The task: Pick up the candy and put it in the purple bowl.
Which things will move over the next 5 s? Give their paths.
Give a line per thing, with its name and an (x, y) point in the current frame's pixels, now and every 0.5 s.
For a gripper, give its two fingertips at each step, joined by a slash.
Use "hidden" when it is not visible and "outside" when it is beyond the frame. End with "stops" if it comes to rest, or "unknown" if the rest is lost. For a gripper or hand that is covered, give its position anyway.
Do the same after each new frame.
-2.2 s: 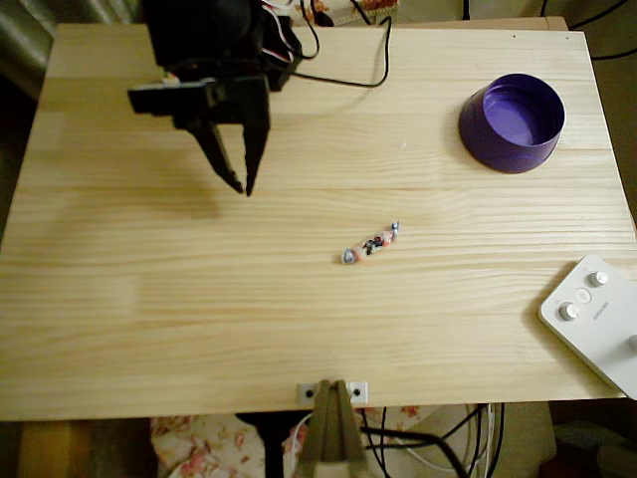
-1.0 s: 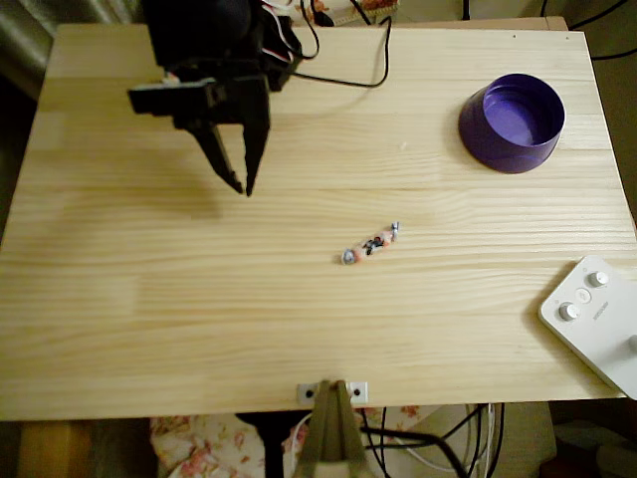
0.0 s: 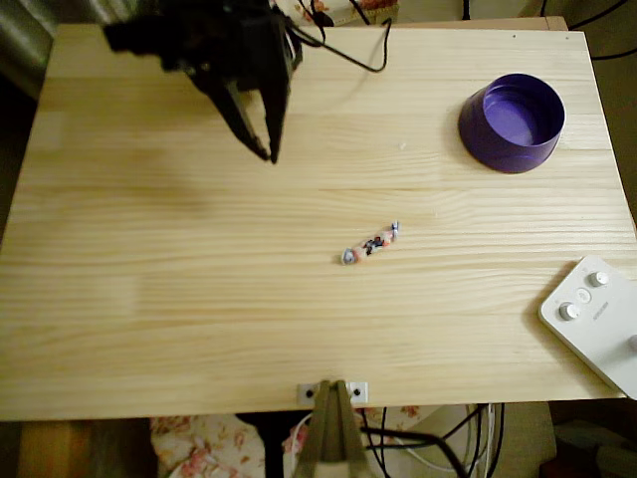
gripper: (273, 162)/(272, 162) (304, 136)/(303, 136) (322, 132)/(321, 132) (361, 135)/(360, 135) (394, 169)/(393, 169) (396, 197)/(390, 193) (402, 221)/(394, 216) (387, 241)/(374, 227) (382, 245)/(367, 228) (385, 252)/(372, 238) (384, 251)/(376, 242)

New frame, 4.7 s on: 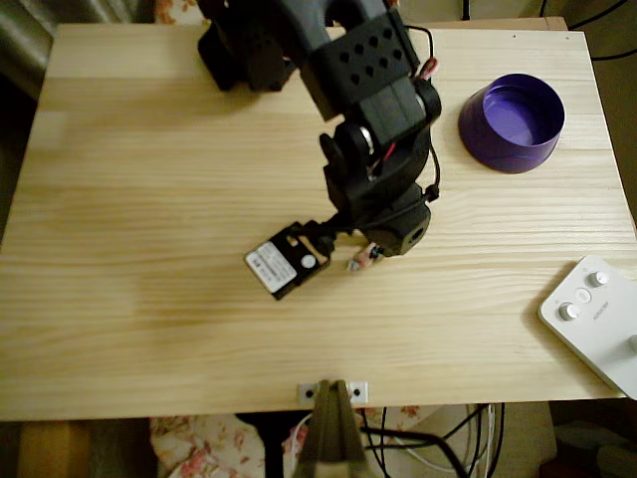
wrapped candy: (375, 250) (375, 234) (399, 203) (443, 152) (492, 96) (524, 81) (535, 87) (518, 121) stops
gripper: (386, 254)/(377, 244) (384, 244)/(375, 235) (406, 219)/(393, 215) (451, 155)/(435, 161) (512, 74)/(501, 87) (526, 80)/(518, 93) (537, 82)/(530, 96) (534, 88)/(533, 91) (502, 122)/(501, 123) (439, 152)/(438, 152) (303, 212)/(301, 212)

